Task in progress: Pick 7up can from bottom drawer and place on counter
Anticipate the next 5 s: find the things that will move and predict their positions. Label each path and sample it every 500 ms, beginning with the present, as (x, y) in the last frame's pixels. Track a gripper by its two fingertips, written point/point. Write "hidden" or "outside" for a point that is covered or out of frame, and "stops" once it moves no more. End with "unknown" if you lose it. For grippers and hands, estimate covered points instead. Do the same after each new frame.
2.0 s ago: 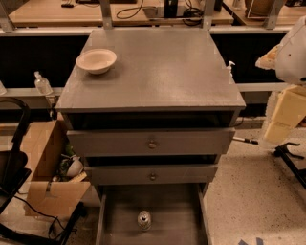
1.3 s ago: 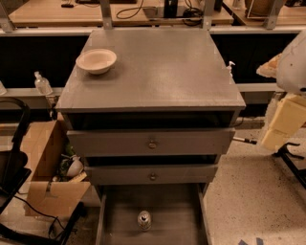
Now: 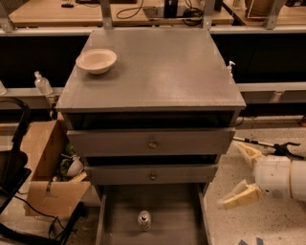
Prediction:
robot gripper: (218, 205)/(236, 144) (219, 211)/(236, 150) (201, 222)/(220, 162) (181, 227)/(198, 173) (174, 228)/(189, 176) (166, 231)/(180, 183) (156, 235)/(166, 190) (148, 236)/(156, 195) (140, 235)/(147, 201) (136, 231)/(140, 210) (142, 224)/(144, 209)

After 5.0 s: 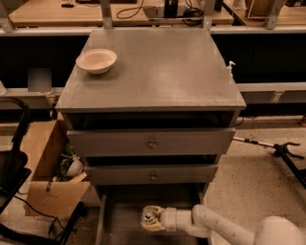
7up can: (149, 219) (164, 207) (180, 183) (195, 155) (208, 132) (210, 120) (212, 108) (210, 73) (202, 49) (215, 40) (224, 48)
robot gripper: (142, 224)/(144, 209) (155, 211)/(158, 196) (171, 186)/(174, 169) (185, 155)/(188, 139) (197, 131)/(202, 116) (198, 120)/(203, 103) (199, 109)/(205, 91) (197, 73)/(202, 56) (189, 46)/(195, 32) (204, 35)/(209, 23) (214, 42)/(219, 33)

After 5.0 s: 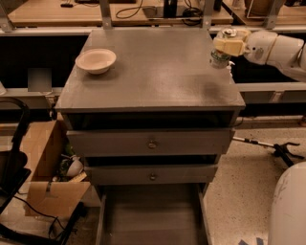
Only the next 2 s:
7up can: (224, 48) (215, 57) (208, 60) stops
robot gripper: (214, 42)/(219, 33) (206, 52)/(211, 43) (199, 56)/(203, 46) (197, 58)/(202, 46) (194, 61)/(201, 45)

